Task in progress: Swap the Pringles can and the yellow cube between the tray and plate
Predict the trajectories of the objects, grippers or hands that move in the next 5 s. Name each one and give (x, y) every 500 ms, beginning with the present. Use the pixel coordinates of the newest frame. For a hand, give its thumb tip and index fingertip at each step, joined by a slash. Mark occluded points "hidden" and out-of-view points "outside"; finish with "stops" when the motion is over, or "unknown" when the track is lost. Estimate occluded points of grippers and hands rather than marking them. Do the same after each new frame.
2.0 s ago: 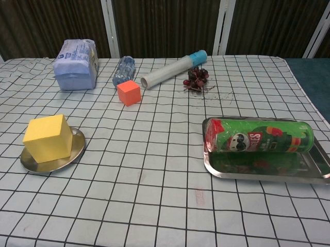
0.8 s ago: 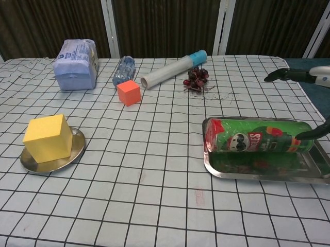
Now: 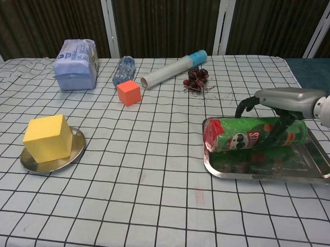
green Pringles can: (254, 134) (230, 107) (164, 103) (139, 104) (132, 109) stops
yellow cube: (48, 138) (48, 138) (48, 138) (48, 138) (48, 138) (48, 138) (48, 138) (48, 138) (49, 138) (51, 136) (54, 132)
left robot hand: outside outside outside outside outside outside outside (0, 129)/(15, 83) (27, 148)/(50, 104) (35, 144)/(54, 103) (37, 142)/(55, 103)
right robot hand: (256, 147)/(237, 118) (220, 119)/(217, 92) (159, 114)/(156, 88) (139, 112)/(133, 85) (161, 110)/(143, 63) (263, 90)/(241, 17) outside outside outside outside outside

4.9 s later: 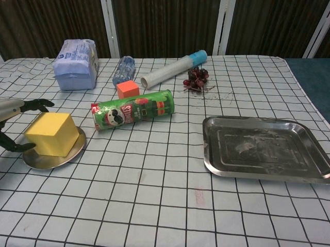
green Pringles can: (133, 110) (133, 110) (133, 110) (133, 110) (133, 110) (133, 110) (133, 110) (132, 108) (126, 99) (72, 101) (41, 115)
yellow cube: (53, 134) (60, 121) (101, 135) (126, 154) (124, 159) stops
left robot hand: (35, 145)/(54, 105) (43, 133)/(58, 95) (84, 146)/(101, 109) (106, 164)/(130, 121) (84, 147)/(111, 102) (91, 119)/(114, 78) (112, 122)/(130, 85) (118, 127)/(132, 95) (113, 116)/(125, 86) (55, 120)/(70, 87) (22, 135)/(40, 100)

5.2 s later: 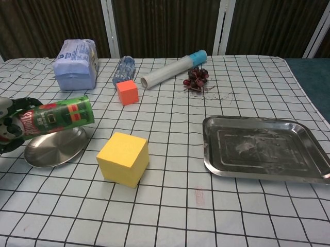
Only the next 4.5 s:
green Pringles can: (42, 120) (36, 128) (36, 132) stops
yellow cube: (124, 159) (124, 159) (124, 159) (124, 159) (124, 159) (123, 158) (128, 142) (189, 127) (286, 121) (295, 140)
right robot hand: outside outside outside (253, 165)/(213, 93) (147, 182)/(117, 116) (122, 185)/(105, 135) (123, 165)/(113, 122) (185, 150)/(172, 109) (283, 143)/(263, 106) outside

